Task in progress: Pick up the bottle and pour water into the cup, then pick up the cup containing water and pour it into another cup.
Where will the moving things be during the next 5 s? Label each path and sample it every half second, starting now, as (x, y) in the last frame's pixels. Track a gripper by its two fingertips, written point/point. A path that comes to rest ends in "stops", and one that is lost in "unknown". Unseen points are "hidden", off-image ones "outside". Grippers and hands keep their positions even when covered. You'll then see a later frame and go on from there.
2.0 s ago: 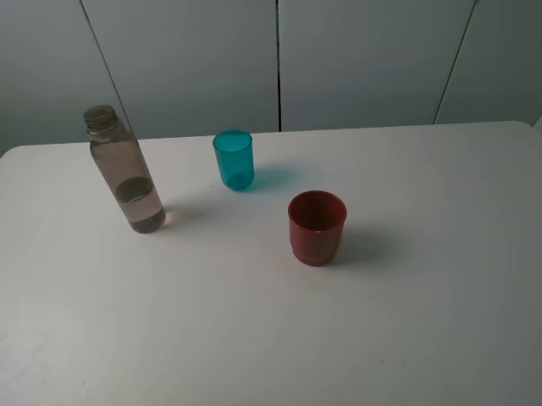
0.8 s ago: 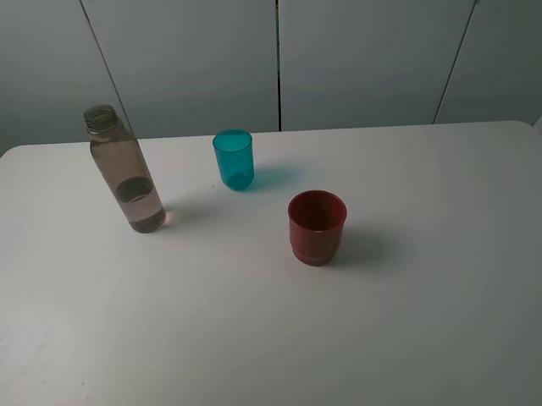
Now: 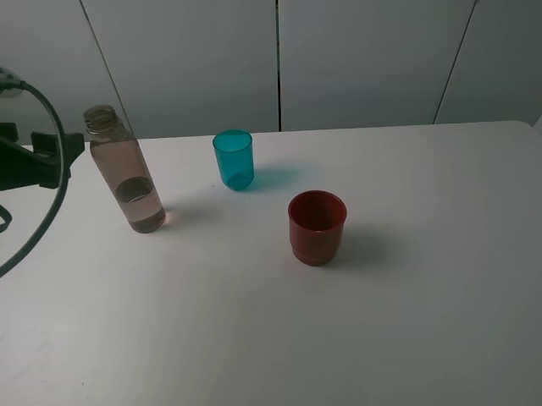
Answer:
translucent brown bottle: (126, 172) (126, 172) (126, 172) (126, 172) (126, 172) (127, 171) (129, 169) (134, 168) (135, 165) (131, 130) (122, 127)
black robot gripper: (82, 141)/(16, 131) (89, 152)/(25, 143) (104, 157)/(43, 153) (122, 170)/(67, 163) (142, 164)/(91, 159) (156, 162)/(105, 157) (164, 164)/(115, 159) (164, 164)/(120, 159) (163, 161)/(120, 155) (164, 133)/(124, 113) (156, 137)/(128, 105)

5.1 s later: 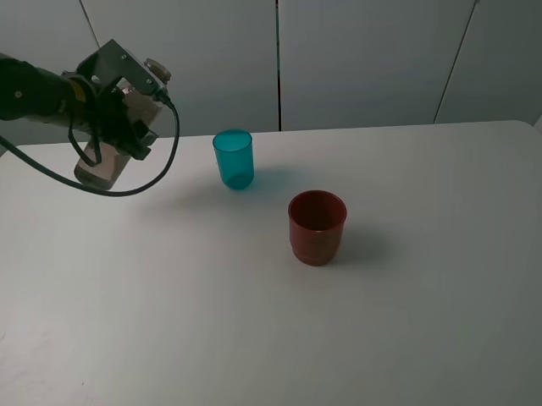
translucent brown bottle: (121, 127) (122, 151) (130, 141) (143, 136) (151, 134) (155, 131) (157, 127) (156, 123) (155, 118) (158, 110) (160, 105)
black robot gripper: (155, 137)/(129, 103) (153, 163)/(128, 129) (158, 154)/(135, 119) (168, 150)/(149, 113) (174, 150)/(161, 110) (177, 149)/(166, 107) (177, 147)/(170, 104) (174, 145)/(170, 101) (172, 143)/(172, 99) (172, 136)/(175, 93) (173, 132)/(179, 89)

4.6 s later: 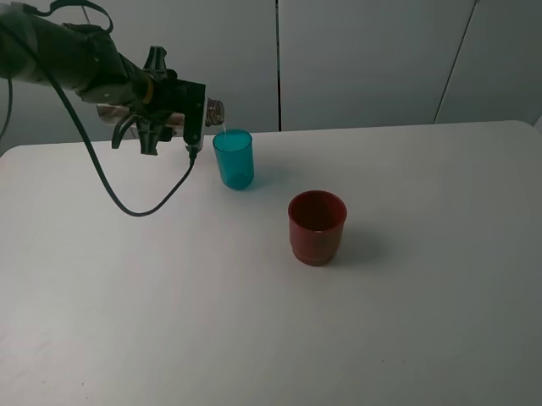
translucent brown bottle: (158, 108) (160, 104) (164, 100) (161, 99) (156, 97) (160, 95) (161, 93) (162, 92) (163, 90) stops
black robot gripper: (172, 134)/(176, 91) (173, 132)/(180, 89) (176, 130)/(185, 87) (171, 129)/(182, 86) (164, 128)/(178, 85) (166, 126)/(182, 84) (166, 125)/(184, 84) (164, 124)/(185, 83) (161, 122)/(186, 83) (160, 121)/(186, 82) (157, 119)/(186, 82)

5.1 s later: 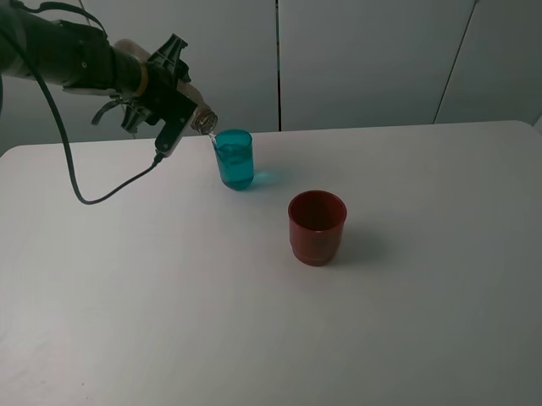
translucent brown bottle: (162, 87) (163, 87) (163, 86) (156, 103) (119, 121) (123, 129) (126, 137) (128, 143) stops
black robot gripper: (157, 119)/(186, 82) (159, 119)/(186, 81) (162, 118)/(186, 79) (179, 122)/(168, 82) (151, 129)/(118, 101) (153, 131)/(114, 115) (155, 132)/(110, 126) (155, 124)/(102, 117) (156, 95)/(98, 85) (197, 82)/(142, 73) (238, 69)/(185, 61)

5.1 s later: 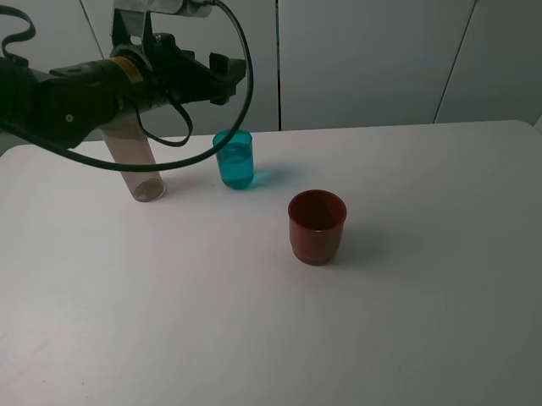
translucent teal cup: (234, 160) (234, 160) (234, 160) (233, 158) (233, 155) (234, 154) (235, 154) (235, 154) (235, 154) (236, 153) (240, 139)
black robot gripper: (245, 67)/(192, 59) (244, 105)/(195, 98) (243, 144)/(197, 137) (244, 159)/(201, 152) (248, 159)/(207, 151) (254, 163)/(214, 152) (258, 160)/(220, 149) (260, 156)/(222, 146) (261, 156)/(223, 145) (261, 155)/(225, 145) (266, 142)/(231, 126)

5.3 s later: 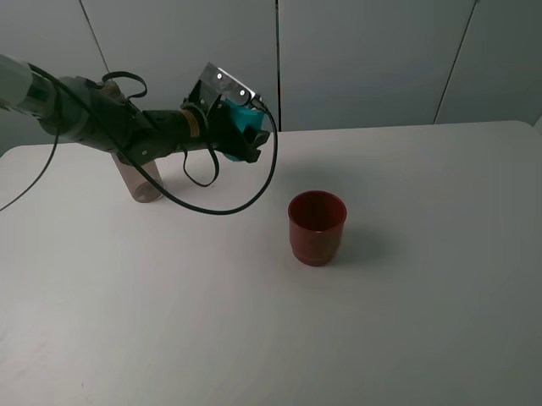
translucent teal cup: (242, 130) (254, 127) (265, 139) (269, 146) (271, 152) (276, 155) (287, 152) stops
black robot gripper: (268, 134)/(234, 115) (279, 137)/(245, 112) (285, 158)/(257, 126) (286, 171)/(264, 133) (285, 182)/(269, 138) (286, 189)/(276, 140) (296, 185)/(288, 134) (298, 187)/(295, 136) (297, 188)/(298, 136) (294, 187)/(299, 137) (292, 187)/(300, 137)

